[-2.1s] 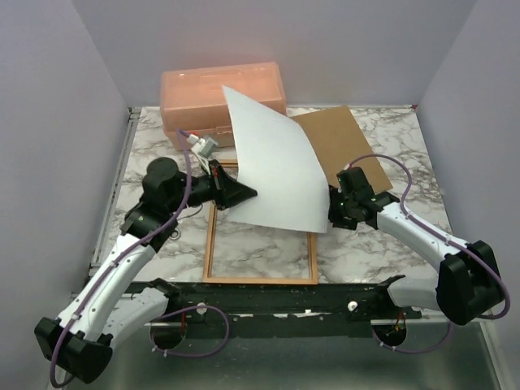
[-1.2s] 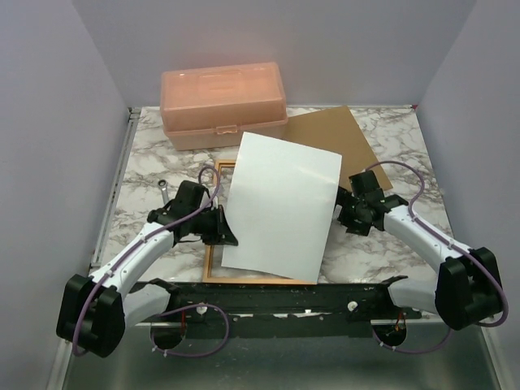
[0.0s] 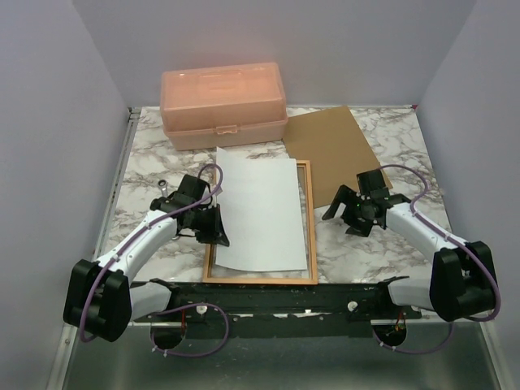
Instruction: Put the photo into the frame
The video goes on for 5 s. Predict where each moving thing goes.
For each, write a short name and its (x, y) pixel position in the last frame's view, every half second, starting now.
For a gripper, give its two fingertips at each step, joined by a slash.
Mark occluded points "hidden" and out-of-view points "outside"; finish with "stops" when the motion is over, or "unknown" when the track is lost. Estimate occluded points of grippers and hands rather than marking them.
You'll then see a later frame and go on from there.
white photo sheet: (260, 211) (267, 219) (268, 219) (263, 220) (262, 220) (262, 221) (257, 219) (245, 215) (237, 212) stops
wooden picture frame: (262, 221) (262, 221) (262, 221) (262, 221) (262, 221) (262, 221) (257, 219) (245, 215) (237, 212) stops
robot's left gripper: (228, 243)/(229, 243) (233, 248)/(234, 248) (234, 247)/(237, 247) (222, 245)/(241, 244) (218, 243)/(241, 244) (202, 230)/(231, 233) (225, 217)/(250, 220) (233, 216)/(256, 220) (247, 217)/(269, 218) (288, 205)/(311, 203) (307, 196)/(333, 192)
robot's right gripper: (325, 217)/(347, 231) (321, 219)/(342, 233) (319, 218)/(340, 232) (318, 219)/(338, 233) (317, 220)/(338, 233) (313, 222)/(333, 235) (290, 225)/(310, 236) (268, 218)/(289, 228) (288, 206)/(310, 216) (351, 183)/(371, 199) (382, 166)/(401, 184)

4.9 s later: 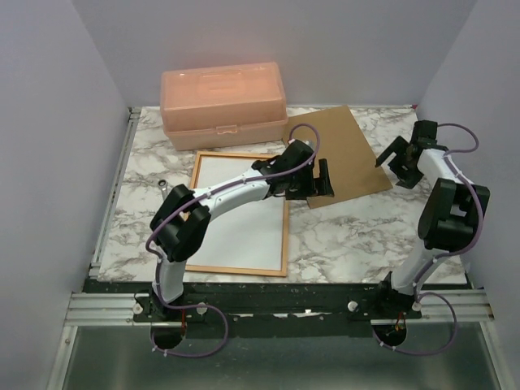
brown backing board: (332, 154) (332, 154) (331, 156) (332, 172) (331, 186) (332, 190) (333, 189) (333, 189) (333, 191) (332, 196) (322, 204)
robot's left gripper: (306, 197)/(332, 194) (304, 199)/(330, 195) (301, 200)/(326, 195) (293, 208)/(318, 205) (286, 233)/(312, 235) (283, 226)/(309, 225) (282, 205)/(308, 203) (287, 198)/(312, 195) (288, 201)/(312, 198) (287, 205)/(312, 202) (271, 217)/(298, 216)
robot's right gripper: (379, 166)/(398, 184) (377, 162)/(395, 179) (370, 165)/(386, 182) (366, 188)/(383, 206) (367, 206)/(383, 226) (365, 213)/(381, 234) (370, 192)/(386, 212) (365, 181)/(380, 200) (364, 181)/(379, 199) (362, 190)/(378, 208) (347, 204)/(362, 221)

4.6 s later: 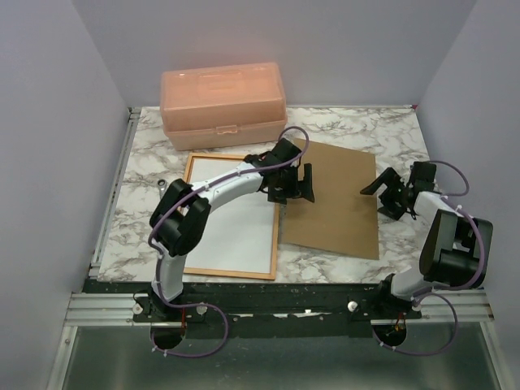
brown backing board: (331, 197) (320, 205) (308, 213) (293, 213) (280, 208) (280, 207) (279, 205) (286, 196) (324, 166) (354, 167) (366, 169)
robot's left gripper: (287, 203)/(313, 200) (263, 222)/(290, 221) (236, 222)/(264, 220) (237, 224)/(264, 221) (233, 223)/(260, 221) (232, 229)/(258, 227) (232, 229)/(258, 227) (232, 226)/(258, 224) (243, 226)/(268, 225) (269, 225)/(289, 225) (282, 226)/(300, 226)
robot's right gripper: (362, 192)/(377, 210) (340, 205)/(356, 222) (339, 208)/(357, 225) (323, 207)/(340, 222) (311, 203)/(330, 217) (313, 206)/(330, 220) (309, 210)/(314, 217) (312, 203)/(312, 203) (347, 171)/(348, 171) (377, 174)/(378, 175) (381, 176)/(382, 177)

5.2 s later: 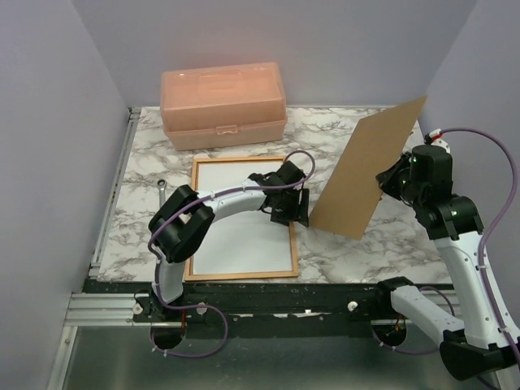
white photo sheet: (240, 217) (245, 217) (247, 217) (253, 217) (264, 219) (271, 221) (271, 221) (271, 221) (271, 221) (281, 220) (290, 220)
wooden picture frame: (240, 217) (245, 217) (247, 217) (253, 217) (264, 219) (271, 221) (271, 221) (271, 221) (271, 221) (281, 220) (290, 220)
brown backing board: (366, 169) (369, 172) (357, 178) (381, 173) (387, 171) (380, 171) (359, 168) (329, 172) (320, 177) (319, 182) (318, 184)
robot's left gripper: (289, 224)/(307, 224) (308, 224)/(328, 225) (290, 221)/(312, 221) (299, 218)/(319, 218) (317, 226)/(336, 228) (302, 224)/(323, 224) (247, 209)/(266, 203) (209, 226)/(231, 221) (212, 229)/(225, 227) (229, 231)/(236, 230) (239, 228)/(243, 228)
robot's right gripper: (381, 176)/(381, 176) (389, 177)/(390, 177) (377, 178)/(378, 178) (397, 174)/(398, 174) (403, 174)/(404, 174) (398, 174)/(399, 175) (379, 168)/(380, 168) (351, 169)/(352, 170) (346, 172)/(347, 173) (344, 177)/(345, 177) (344, 179)/(345, 180)

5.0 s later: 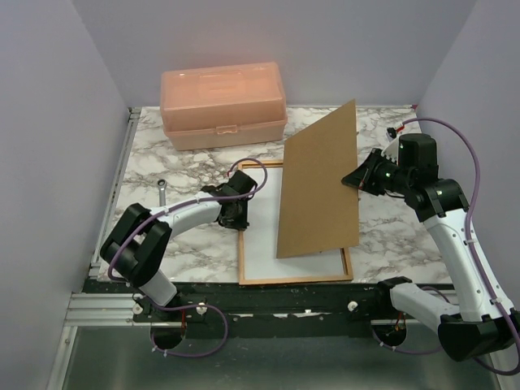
brown backing board: (318, 184) (318, 185) (310, 185) (305, 188) (301, 195) (297, 200) (296, 201) (303, 193) (322, 189) (331, 184) (318, 183)
robot's left gripper: (240, 227)/(244, 227) (238, 224)/(250, 225) (229, 219)/(250, 217) (228, 231)/(241, 228) (233, 232)/(242, 230) (234, 232)/(242, 230) (234, 232)/(242, 230) (227, 231)/(245, 228) (225, 218)/(246, 215) (230, 213)/(251, 209) (232, 214)/(253, 210)
robot's right gripper: (344, 179)/(345, 180) (344, 180)/(344, 181) (339, 181)/(340, 181) (333, 180)/(334, 180) (331, 186)/(331, 186) (326, 196)/(326, 196) (324, 197)/(325, 197) (327, 188)/(328, 189) (344, 176)/(345, 176) (350, 172)/(351, 172) (330, 172)/(343, 175)

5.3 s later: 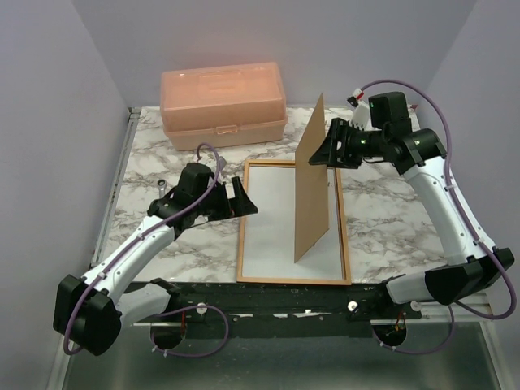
brown backing board: (311, 183) (292, 183) (278, 185) (276, 189) (275, 189) (277, 195) (281, 207) (284, 212) stops
robot's left gripper: (235, 213)/(257, 209) (255, 181)/(272, 177) (264, 169)/(280, 162) (256, 175)/(262, 173) (251, 180)/(252, 180) (246, 185)/(246, 185) (251, 198)/(251, 197) (255, 205)/(256, 204) (256, 205)/(257, 205) (251, 203)/(251, 203) (251, 205)/(251, 204)
robot's right gripper: (310, 161)/(323, 164) (290, 165)/(299, 169) (294, 165)/(302, 167) (295, 174)/(305, 177) (299, 184)/(314, 189) (325, 190)/(342, 203) (335, 216)/(351, 233) (329, 214)/(341, 231) stops

